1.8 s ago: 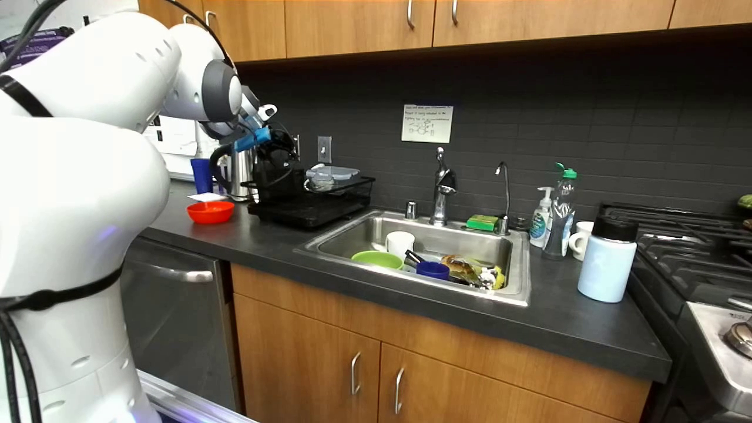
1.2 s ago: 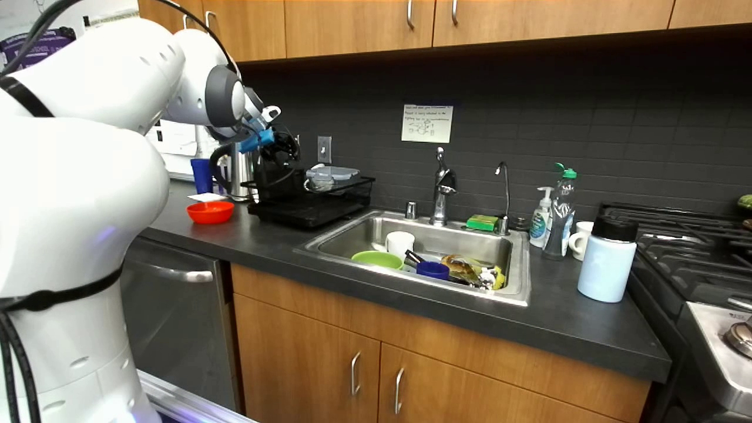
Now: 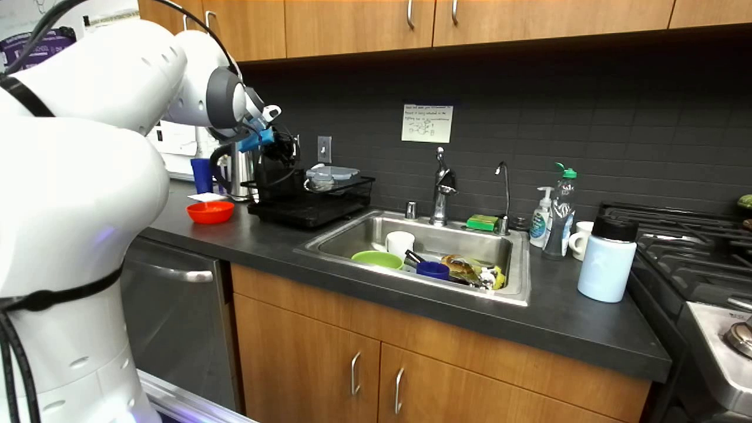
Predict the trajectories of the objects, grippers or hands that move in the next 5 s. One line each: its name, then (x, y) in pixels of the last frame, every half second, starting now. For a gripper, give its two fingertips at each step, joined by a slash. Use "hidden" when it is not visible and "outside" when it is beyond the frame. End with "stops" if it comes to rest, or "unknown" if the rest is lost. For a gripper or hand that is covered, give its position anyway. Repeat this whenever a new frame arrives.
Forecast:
metal utensil: hidden hidden hidden hidden hidden (273, 176) (273, 176) (272, 175) (269, 169) (267, 161) (263, 156)
gripper: (294, 162)/(288, 164) (290, 153)/(286, 155) (292, 150)/(282, 153) (295, 148)/(276, 154) (295, 160)/(276, 166) (301, 160)/(287, 165) (298, 162)/(294, 163) (298, 160)/(294, 162) (298, 147)/(294, 148) (295, 138)/(291, 139) (292, 130)/(289, 131)

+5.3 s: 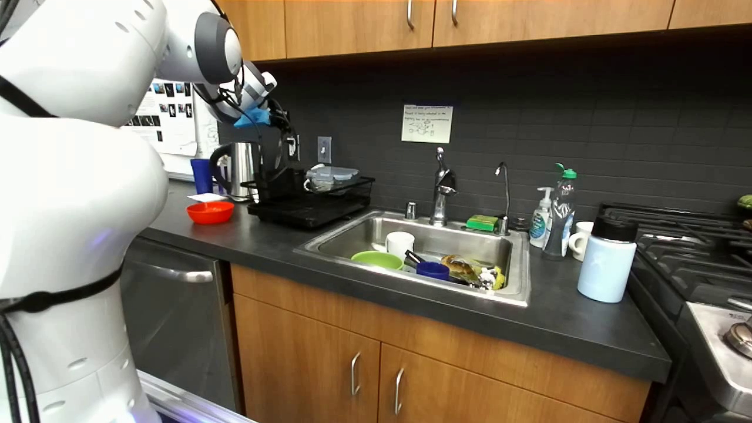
metal utensil: (261, 155) (252, 151) (244, 158) (236, 166) (231, 172) (228, 178) (226, 183) (225, 189) (229, 197) (233, 203) (235, 206)
gripper: (290, 129)/(286, 130) (282, 124)/(278, 124) (269, 128)/(265, 128) (255, 147)/(251, 147) (250, 151)/(246, 151) (241, 156)/(236, 156) (228, 162)/(224, 162) (229, 161)/(225, 161) (233, 165)/(229, 164) (232, 174)/(228, 174) (233, 176)/(225, 176)

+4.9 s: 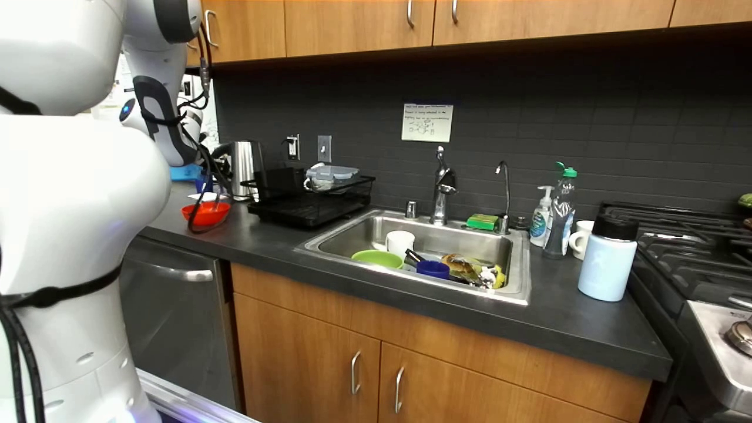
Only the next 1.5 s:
gripper: (232, 176)/(227, 176) (236, 175)/(221, 176) (237, 168)/(216, 171) (216, 135)/(191, 140)

